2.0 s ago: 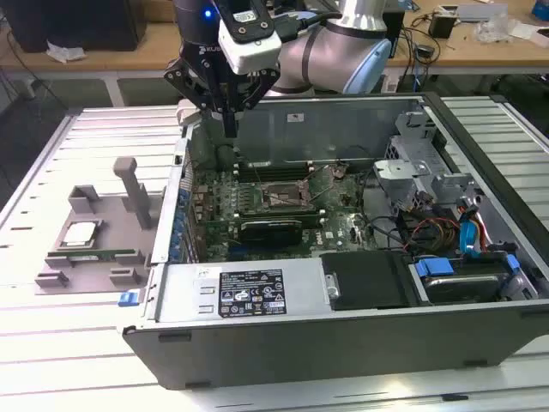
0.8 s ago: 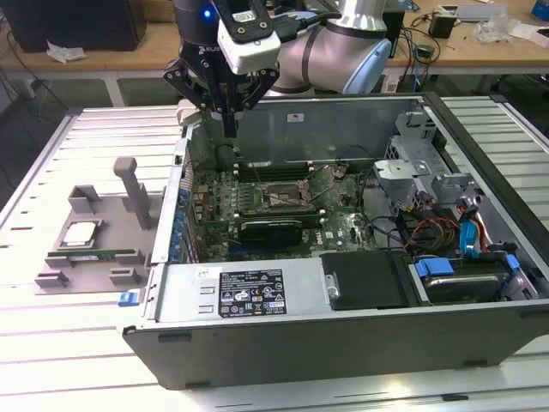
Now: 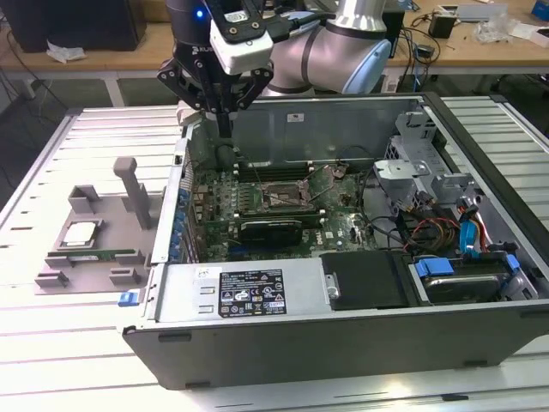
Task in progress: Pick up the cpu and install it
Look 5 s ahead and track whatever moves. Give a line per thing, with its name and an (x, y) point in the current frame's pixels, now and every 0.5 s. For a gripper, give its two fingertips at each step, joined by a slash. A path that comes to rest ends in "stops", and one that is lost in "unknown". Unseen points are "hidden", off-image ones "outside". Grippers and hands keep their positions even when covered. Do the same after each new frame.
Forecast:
gripper: (228, 134)/(228, 134) (223, 134)/(223, 134) (215, 134)/(214, 134) (199, 134)/(199, 134) (183, 135)/(183, 135) (171, 135)/(171, 135) (157, 135)/(157, 135) (145, 135)/(145, 135) (123, 136)/(123, 136) (105, 139)/(104, 139) (95, 148)/(94, 148)

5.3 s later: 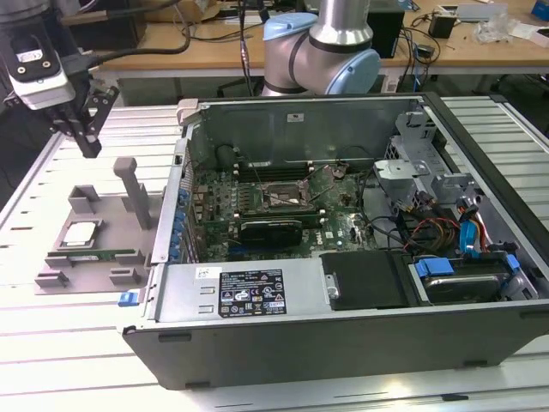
gripper: (93, 152)/(92, 152) (89, 156)/(88, 156) (86, 160)/(85, 160) (84, 164)/(84, 164) (80, 168)/(79, 168) (75, 174)/(75, 174) (75, 174)/(75, 174) (75, 174)/(75, 174) (76, 174)/(75, 174) (71, 178)/(70, 178) (69, 186)/(68, 186)

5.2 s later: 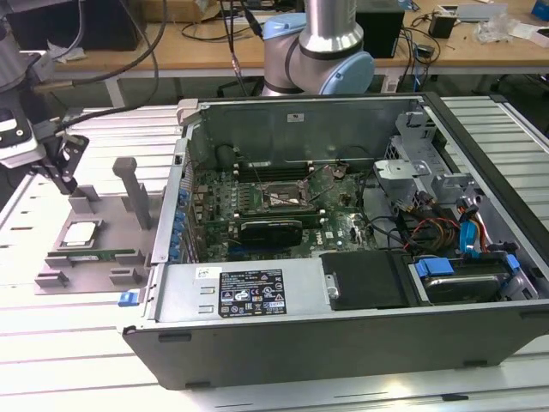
gripper: (68, 188)/(68, 188) (67, 194)/(67, 194) (69, 201)/(69, 201) (70, 208)/(70, 208) (71, 212)/(71, 212) (72, 217)/(71, 217) (73, 222)/(73, 222) (75, 225)/(75, 225) stops

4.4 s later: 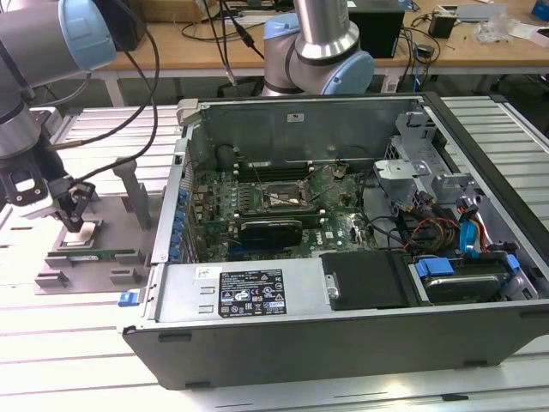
gripper: (75, 226)/(75, 226) (75, 226)/(74, 226) (81, 226)/(68, 226) (88, 225)/(60, 226) (91, 227)/(60, 228) (92, 230)/(62, 231) stops

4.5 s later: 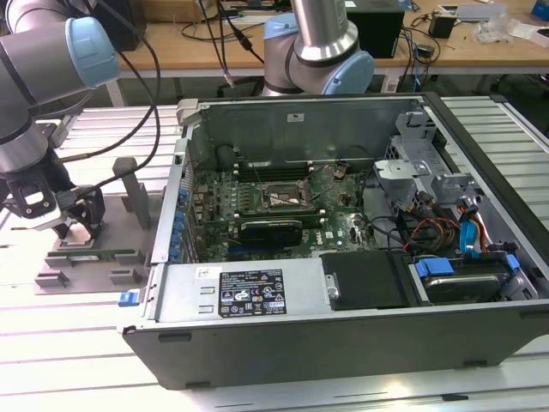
square silver CPU chip: (80, 233) (80, 233) (80, 233) (80, 233) (80, 233) (79, 232) (75, 228) (70, 222) (64, 213) (58, 204) (52, 194)
gripper: (94, 232)/(64, 232) (94, 232)/(64, 232) (94, 232)/(64, 233) (94, 232)/(64, 232) (94, 232)/(65, 233) (93, 232)/(66, 233) (90, 228)/(63, 228) (86, 221)/(58, 221) (80, 211)/(51, 211) (75, 202)/(45, 202) (69, 191)/(39, 192)

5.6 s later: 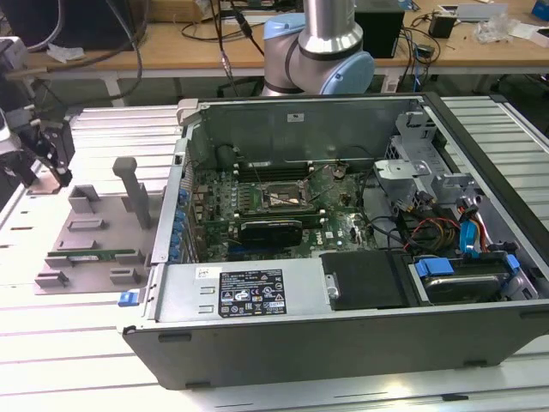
square silver CPU chip: (45, 183) (38, 172) (28, 158) (15, 139) (11, 131) (13, 128) (21, 127) (34, 127) (48, 126) (73, 125) (95, 124)
gripper: (63, 180)/(32, 180) (56, 168)/(24, 169) (49, 156)/(16, 157) (37, 135)/(2, 136) (31, 124)/outside (31, 124)/outside (42, 124)/(6, 124) (56, 123)/(20, 124) (69, 123)/(33, 124) (90, 123)/(54, 123) (122, 122)/(86, 123)

